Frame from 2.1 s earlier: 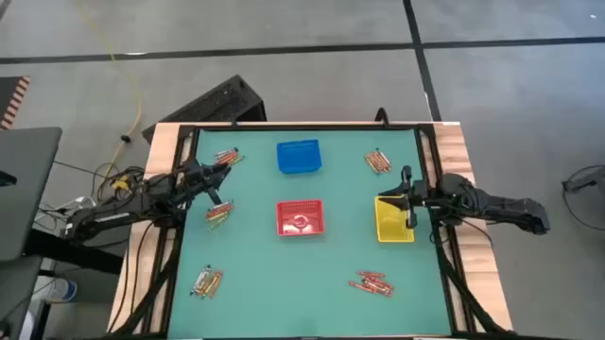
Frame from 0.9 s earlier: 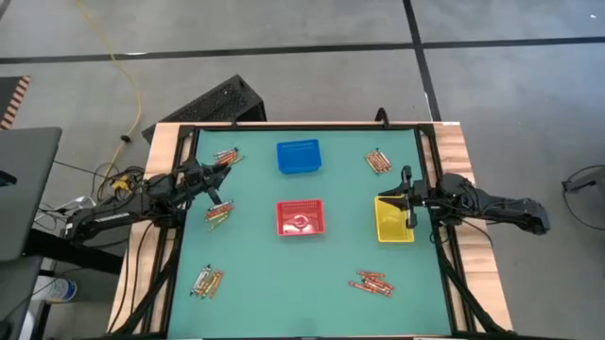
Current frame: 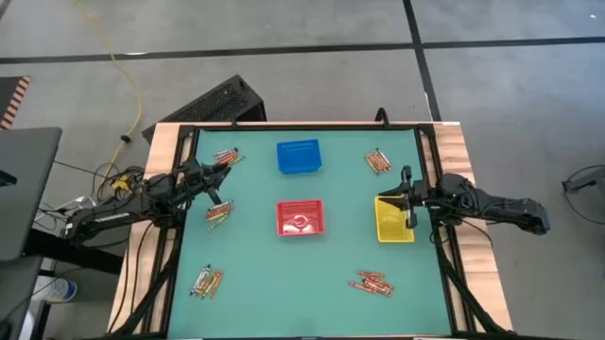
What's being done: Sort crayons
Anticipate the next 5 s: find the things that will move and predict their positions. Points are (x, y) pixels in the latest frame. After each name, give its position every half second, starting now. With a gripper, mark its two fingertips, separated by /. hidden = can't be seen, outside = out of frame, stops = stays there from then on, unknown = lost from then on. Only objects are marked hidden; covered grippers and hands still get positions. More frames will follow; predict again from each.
robot's left gripper: (229, 165)/(231, 169) (229, 165)/(231, 169) (228, 164)/(230, 167) (234, 166)/(237, 169) (236, 163)/(239, 166) (232, 151)/(236, 154) (229, 144)/(232, 147) stops
robot's right gripper: (379, 199)/(379, 195) (379, 199)/(379, 195) (381, 183)/(382, 179) (377, 161)/(379, 157) (369, 149)/(371, 146) (375, 153)/(382, 147) (376, 165)/(383, 158) (379, 162)/(383, 159) stops

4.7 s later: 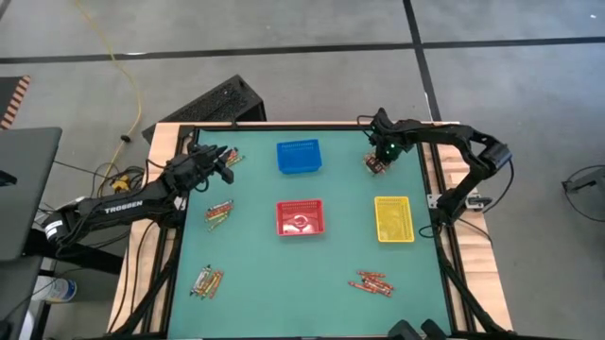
orange crayon: (380, 161) (380, 161) hidden hidden hidden hidden hidden (391, 222) stops
robot's left gripper: (229, 147)/(232, 149) (229, 147)/(232, 150) (229, 147)/(232, 150) (231, 148)/(234, 151) (236, 150)/(239, 153) (237, 151)/(239, 154) (238, 153)/(240, 156) stops
robot's right gripper: (381, 163)/(383, 161) (382, 163)/(382, 162) (375, 157)/(375, 157) (377, 205)/(377, 205) (394, 218)/(396, 218) (392, 217)/(398, 214) (357, 253)/(360, 249) (351, 287)/(352, 283) (353, 287)/(354, 280) (356, 288)/(357, 282) (353, 283)/(354, 282)

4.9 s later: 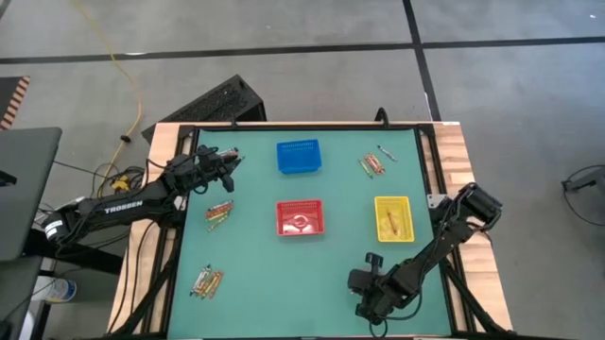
robot's left gripper: (238, 156)/(241, 159) (238, 156)/(241, 159) (240, 161)/(242, 164) (240, 161)/(242, 164) (239, 160)/(241, 163) (237, 168)/(240, 171) (231, 163)/(234, 166) (242, 158)/(244, 160) (242, 161)/(242, 161) (254, 156)/(254, 156) (293, 196)/(293, 196)
robot's right gripper: (355, 284)/(355, 284) (347, 263)/(347, 263) (385, 219)/(385, 219) (395, 210)/(395, 210) (394, 211)/(398, 209) (370, 210)/(373, 205) (344, 224)/(344, 218) (341, 224)/(341, 218) (342, 225)/(342, 218) (343, 225)/(343, 219) (341, 216)/(341, 209)

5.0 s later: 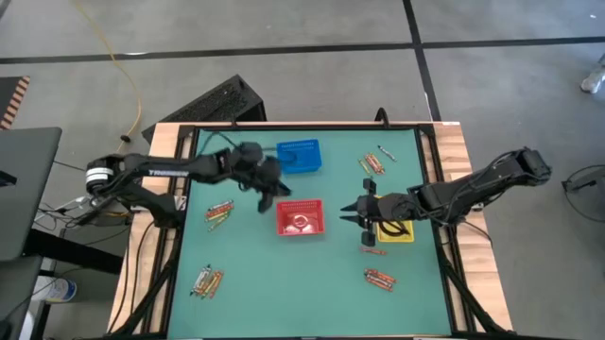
robot's left gripper: (293, 196)/(293, 196) (306, 217)/(306, 217) (306, 213)/(305, 216) (282, 187)/(282, 194) (239, 184)/(241, 190) (232, 198)/(234, 203) (227, 197)/(229, 202) (231, 199)/(233, 204) (233, 200)/(233, 201) (261, 178)/(261, 179) (293, 150)/(293, 151)

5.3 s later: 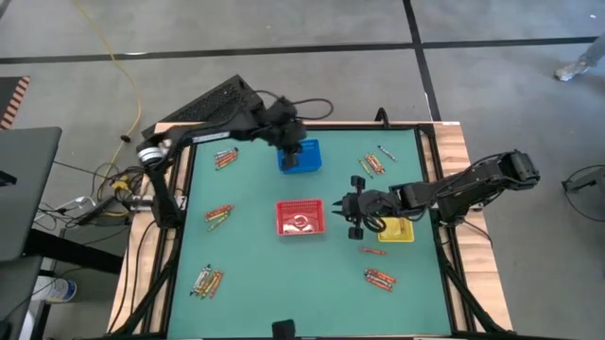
robot's left gripper: (304, 149)/(304, 150) (304, 151)/(305, 155) (272, 137)/(274, 143) (234, 157)/(238, 163) (226, 158)/(230, 162) (231, 156)/(234, 160) (234, 150)/(237, 153) (234, 148)/(237, 151) (235, 153)/(237, 155) (243, 148)/(244, 148) (281, 161)/(281, 161)
robot's right gripper: (333, 210)/(333, 204) (334, 203)/(334, 197) (334, 196)/(335, 191) stops

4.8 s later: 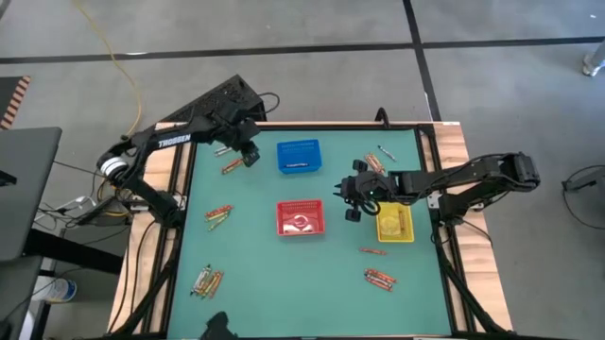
orange crayon: hidden (298, 179) (300, 179) (302, 178) (304, 178) hidden hidden hidden hidden (392, 219) (390, 218)
robot's left gripper: (261, 150)/(261, 151) (307, 178)/(306, 178) (309, 170)/(309, 171) (306, 174)/(305, 175) (305, 172)/(305, 173) (303, 173)/(301, 179) (282, 163)/(281, 173) (283, 169)/(282, 179) stops
robot's right gripper: (334, 193)/(335, 187) (325, 191)/(327, 185) (314, 189)/(315, 178) (308, 185)/(309, 169) (297, 182)/(298, 170) (301, 178)/(301, 177) (358, 199)/(358, 199) (394, 215)/(394, 215) (392, 217)/(396, 213) (385, 206)/(390, 200) (367, 171)/(371, 167)

